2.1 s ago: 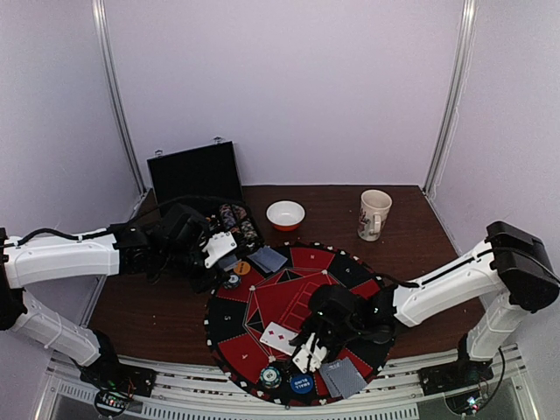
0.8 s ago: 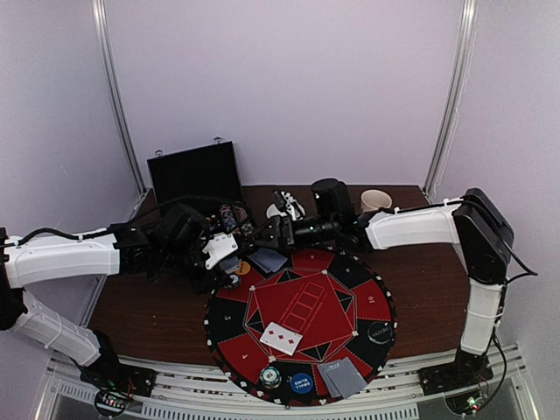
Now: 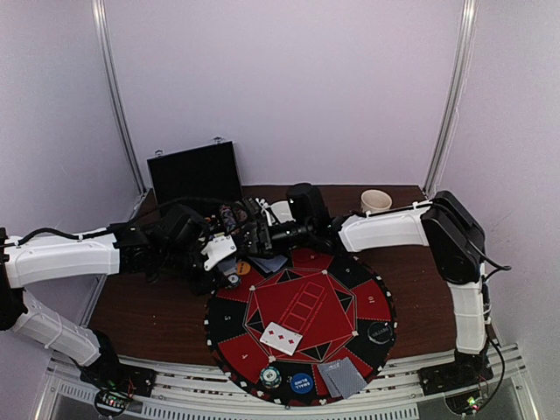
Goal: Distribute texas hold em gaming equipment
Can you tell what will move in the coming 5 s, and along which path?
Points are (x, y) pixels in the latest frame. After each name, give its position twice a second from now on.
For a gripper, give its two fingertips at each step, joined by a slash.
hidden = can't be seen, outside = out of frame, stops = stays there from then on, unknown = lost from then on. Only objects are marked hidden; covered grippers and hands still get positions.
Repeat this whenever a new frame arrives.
right gripper: (233, 250)/(233, 247) (236, 254)/(237, 247) (238, 257)/(239, 248) (234, 259)/(235, 250) (231, 260)/(231, 252) (234, 264)/(234, 254) (232, 265)/(232, 255) stops

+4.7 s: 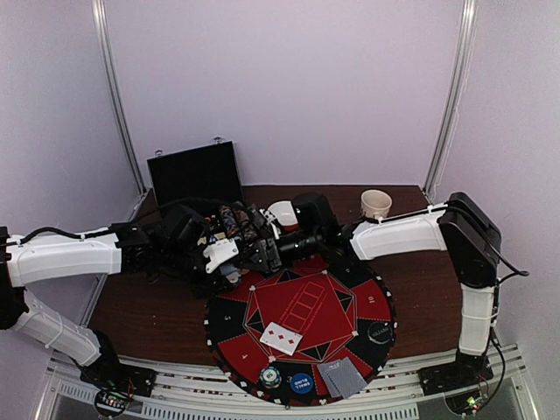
ten of diamonds card: hidden hidden hidden (232, 265) (245, 263) (297, 260) (269, 284) (291, 308) (294, 315) stops
right gripper: (235, 264)/(234, 260) (230, 267)/(230, 257) (230, 268)/(229, 259) (238, 262)/(237, 259) (255, 253)/(254, 250) (305, 255)/(304, 252) (278, 284)/(278, 281) (301, 310)/(301, 308) (304, 319)/(304, 316) (302, 322)/(302, 318) (298, 325)/(300, 310)

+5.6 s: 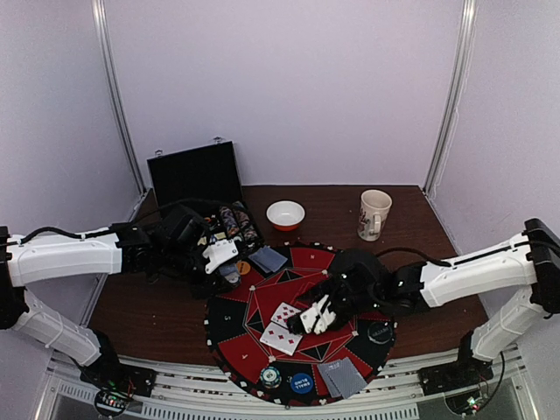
right gripper: (293, 328)/(297, 299) (278, 287)/(279, 261) (255, 261)/(254, 246) (241, 259)/(241, 247) (232, 264)/(232, 253) (230, 266)/(230, 255) (229, 267)/(229, 256) (229, 267)/(229, 258) (232, 262)/(232, 255) (237, 256)/(236, 251) (235, 261)/(234, 257)

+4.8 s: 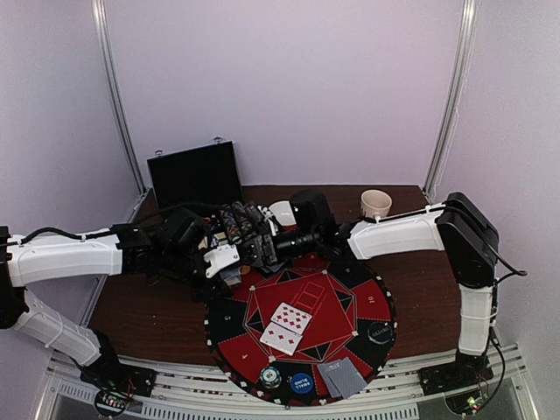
ace of diamonds card: hidden hidden hidden hidden hidden hidden (232, 267) (238, 263) (270, 233) (299, 259) (301, 291)
right gripper: (235, 260)/(234, 255) (236, 263)/(235, 259) (239, 261)/(238, 257) (244, 255)/(243, 251) (238, 260)/(237, 252) (235, 265)/(235, 256) (240, 263)/(239, 259) (249, 254)/(248, 252) (281, 223)/(281, 220) (305, 254)/(305, 251) (308, 295)/(308, 292)

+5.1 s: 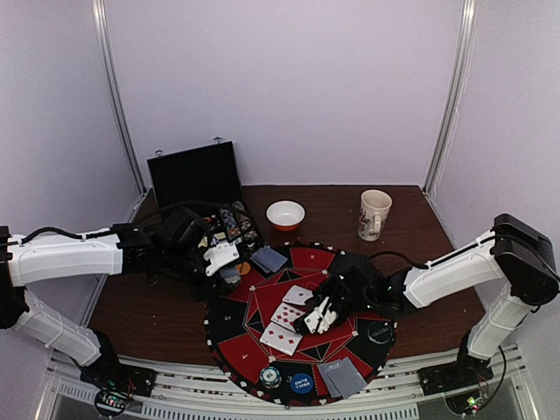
right gripper: (309, 302)/(309, 299) (310, 311)/(311, 303) (305, 318)/(308, 296) (289, 297)/(293, 273) (259, 242)/(259, 233) (244, 258)/(244, 247) (235, 265)/(236, 253) (229, 268)/(229, 256) (228, 271)/(228, 258) (229, 273)/(229, 259) (230, 275)/(229, 261)

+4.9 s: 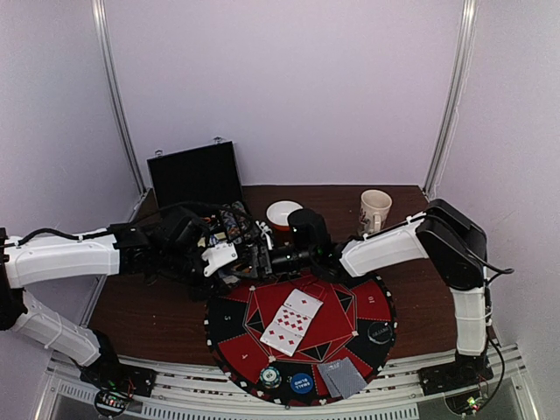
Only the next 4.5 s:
right gripper: (230, 275)/(229, 260) (233, 275)/(231, 262) (232, 270)/(231, 259) (231, 266)/(230, 255) (229, 268)/(228, 257) (225, 272)/(224, 261) (229, 271)/(227, 262) (234, 265)/(233, 261) (238, 255)/(237, 251) (237, 253)/(236, 249)

